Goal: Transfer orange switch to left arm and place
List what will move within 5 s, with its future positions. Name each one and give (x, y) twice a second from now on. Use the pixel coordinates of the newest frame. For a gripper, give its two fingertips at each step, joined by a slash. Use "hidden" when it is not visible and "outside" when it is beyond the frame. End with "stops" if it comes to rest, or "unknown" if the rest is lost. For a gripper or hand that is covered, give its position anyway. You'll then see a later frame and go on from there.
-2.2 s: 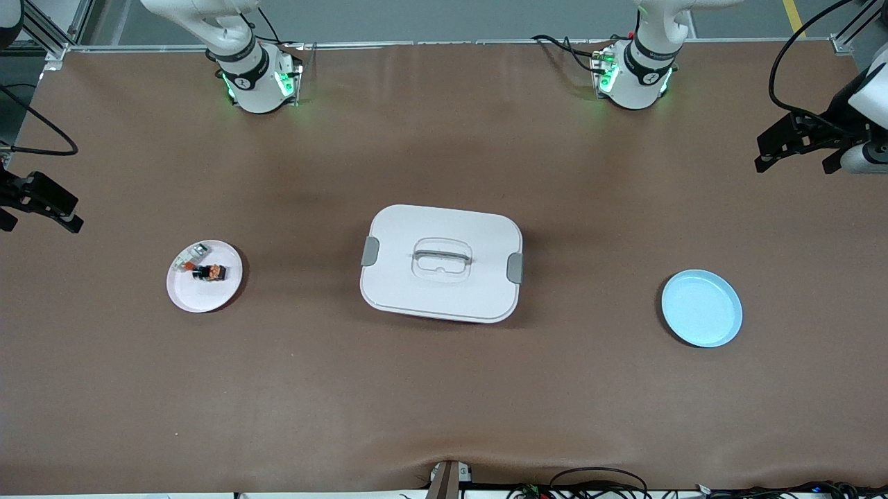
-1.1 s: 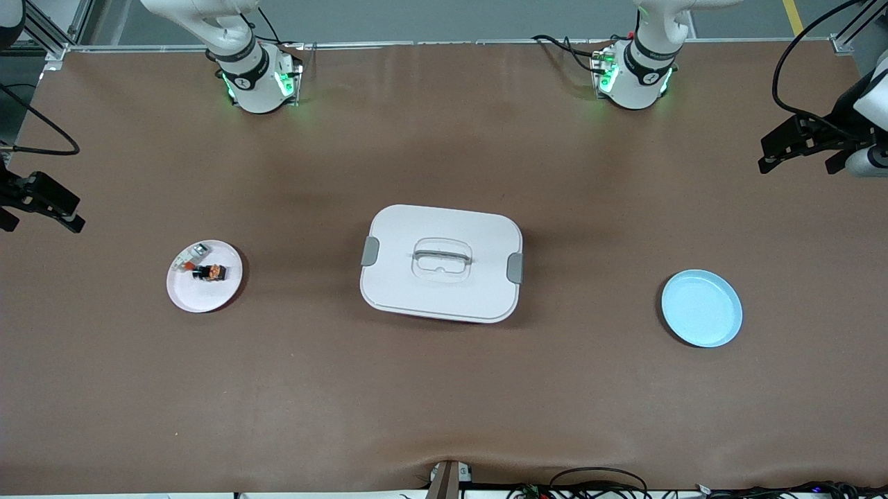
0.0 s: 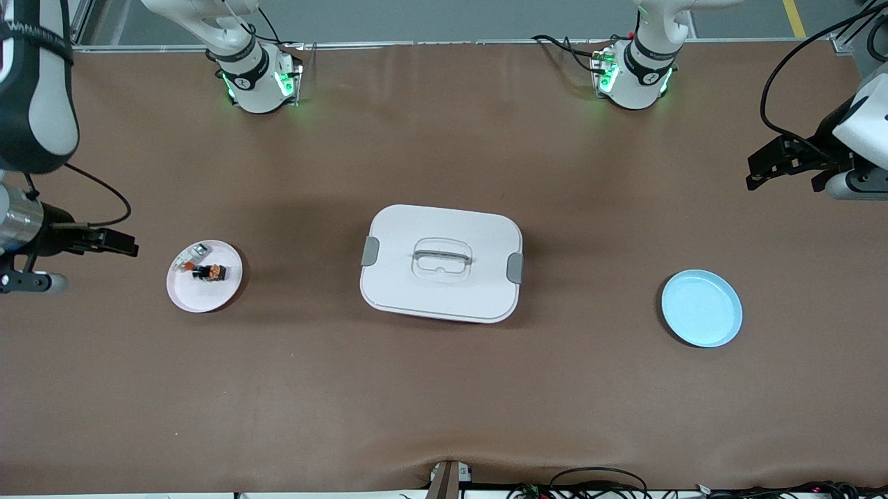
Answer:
robot's left gripper: (750, 185)/(810, 187) (744, 191)/(803, 194) (744, 194)/(803, 197) (743, 199)/(801, 201) (744, 204)/(802, 207) (742, 207)/(800, 210) (728, 205)/(786, 210) (726, 204)/(783, 209) (739, 199)/(798, 203) (754, 199)/(812, 201) (751, 198)/(808, 200)
robot's right gripper: (85, 249)/(134, 250) (111, 268)/(155, 269) (140, 270)/(180, 271) (155, 274)/(194, 274) (174, 278)/(211, 278) (183, 274)/(219, 273) (186, 271)/(222, 270) (190, 272)/(225, 271) (192, 273)/(225, 272) (196, 274)/(223, 273) (189, 279)/(216, 277)

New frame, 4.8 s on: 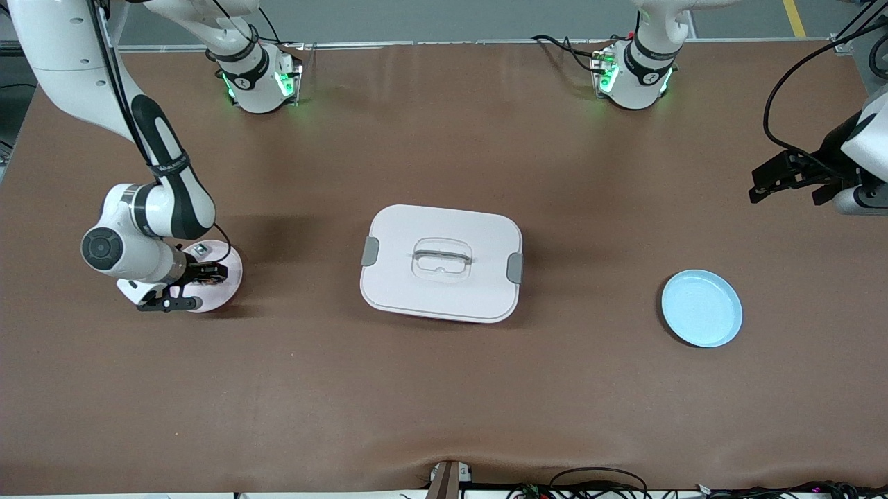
black and orange switch: (209, 273) (198, 259) (213, 231) (269, 206) (344, 178) (405, 164) (458, 167) (492, 169) (499, 171) stops
robot's left gripper: (753, 198)/(811, 200) (741, 197)/(799, 201) (723, 195)/(781, 201) (689, 189)/(747, 200) (638, 193)/(691, 210) (617, 168)/(655, 188) (583, 168)/(615, 190) (543, 162)/(570, 179) (548, 150)/(568, 162) (511, 141)/(533, 153) (498, 146)/(520, 157)
robot's right gripper: (194, 277)/(220, 276) (179, 266)/(208, 263) (187, 234)/(220, 234) (238, 199)/(272, 207) (328, 156)/(358, 172) (394, 144)/(420, 165) (449, 145)/(472, 170) (490, 150)/(509, 177) stops

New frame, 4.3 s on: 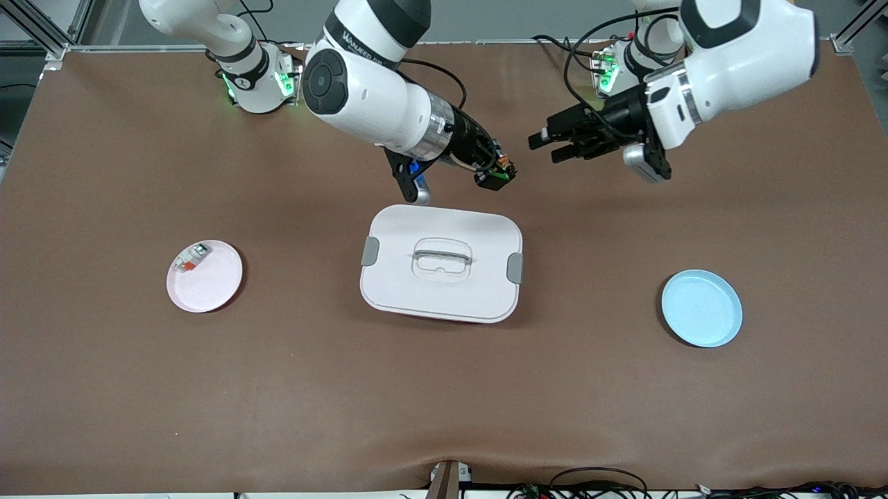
black and orange switch: (499, 171) (499, 171) (499, 171) (499, 171) (499, 171) (500, 171) (503, 172) (521, 182) (570, 211) (633, 249) (675, 276)
robot's left gripper: (531, 144)/(552, 157) (504, 146)/(526, 157) (493, 148)/(513, 159) (485, 158)/(504, 167) (486, 162)/(496, 167) (486, 163)/(496, 168) (488, 165)/(498, 170) (498, 172)/(508, 177) (554, 209)/(566, 213) (624, 251)/(638, 253) (671, 275)/(688, 278)
robot's right gripper: (494, 148)/(511, 176) (494, 147)/(511, 176) (494, 148)/(511, 177) (494, 148)/(511, 177) (494, 149)/(511, 178) (494, 149)/(510, 179) (491, 143)/(512, 181) (484, 153)/(504, 192) (429, 139)/(458, 174) (366, 159)/(404, 182) (313, 175)/(354, 188)

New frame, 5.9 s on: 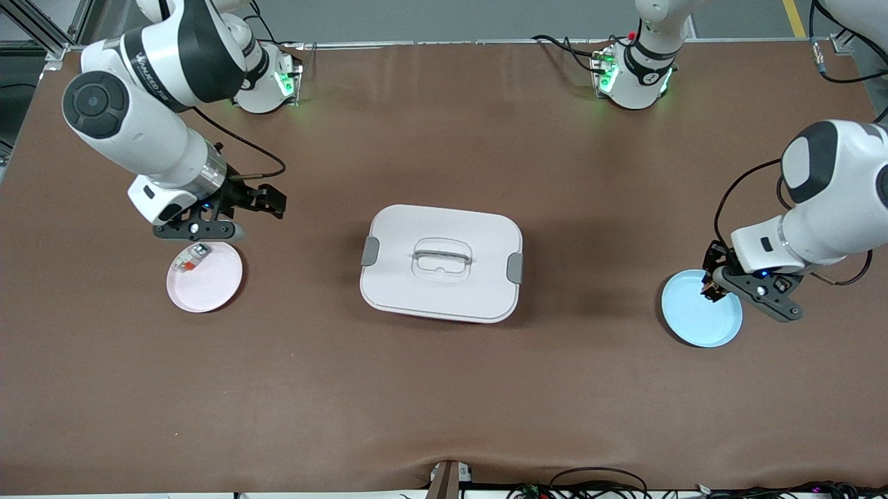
black and orange switch: (715, 288) (713, 296) (711, 301) (705, 304) stops
robot's left gripper: (705, 281)/(721, 291) (714, 288)/(723, 301) (716, 302)/(721, 316) (706, 302)/(709, 316) (705, 305)/(707, 319) (702, 299)/(710, 324) (716, 301)/(741, 338) (744, 298)/(783, 334) (760, 283)/(815, 304) (756, 269)/(812, 273) (744, 239)/(804, 240)
robot's right gripper: (233, 214)/(279, 214) (192, 206)/(241, 203) (156, 198)/(206, 198) (99, 199)/(150, 204) (76, 197)/(127, 205) (65, 205)/(118, 213) (76, 205)/(130, 211) (78, 202)/(133, 203) (84, 193)/(140, 195) stops

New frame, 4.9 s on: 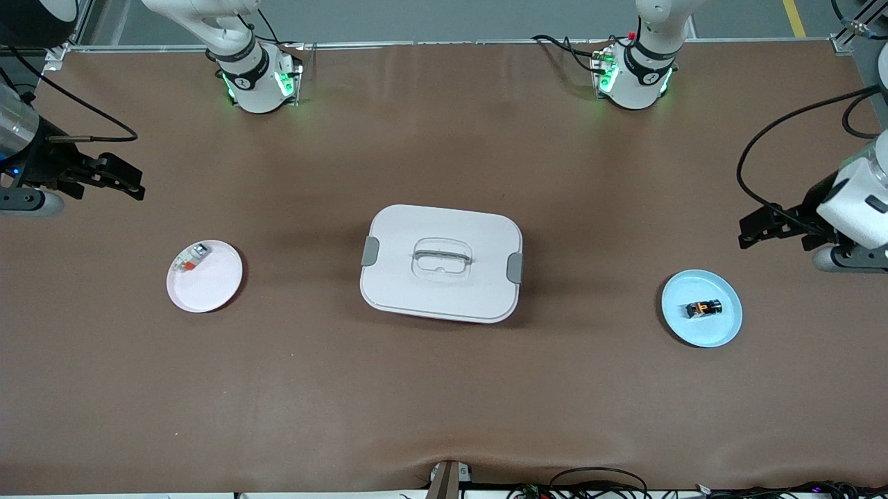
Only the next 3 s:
robot's left gripper: (743, 243)/(801, 245) (769, 217)/(833, 212) (773, 187)/(834, 182) (774, 172)/(835, 167) (770, 172)/(830, 167) (766, 171)/(826, 167) (761, 167)/(821, 166)

